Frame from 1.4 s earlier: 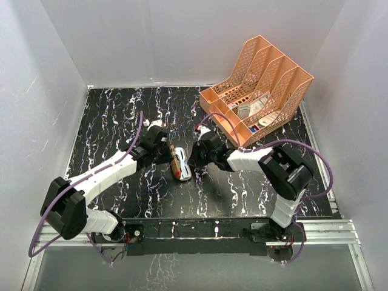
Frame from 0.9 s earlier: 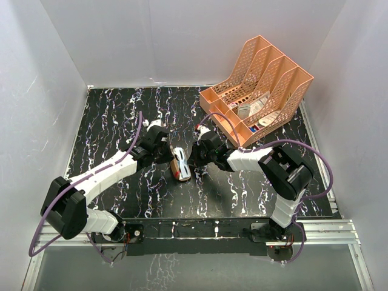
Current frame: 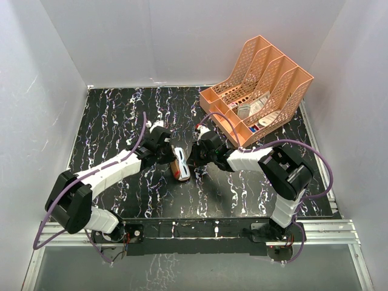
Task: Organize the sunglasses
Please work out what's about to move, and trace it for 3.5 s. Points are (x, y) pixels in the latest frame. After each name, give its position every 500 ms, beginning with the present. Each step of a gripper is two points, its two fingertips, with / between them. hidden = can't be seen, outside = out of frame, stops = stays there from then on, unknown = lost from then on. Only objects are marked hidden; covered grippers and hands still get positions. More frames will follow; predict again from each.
robot's left gripper: (173, 158)/(174, 157) (178, 159)/(179, 158) (176, 161)/(178, 161) (169, 157)/(174, 156) (165, 160)/(174, 158) (157, 166)/(173, 163) (151, 167)/(171, 162) (147, 166)/(168, 162)
robot's right gripper: (187, 162)/(187, 162) (187, 162)/(187, 162) (187, 163)/(187, 163) (187, 165)/(191, 164) (189, 164)/(199, 162) (190, 162)/(207, 159) (194, 160)/(213, 157) (198, 160)/(217, 157)

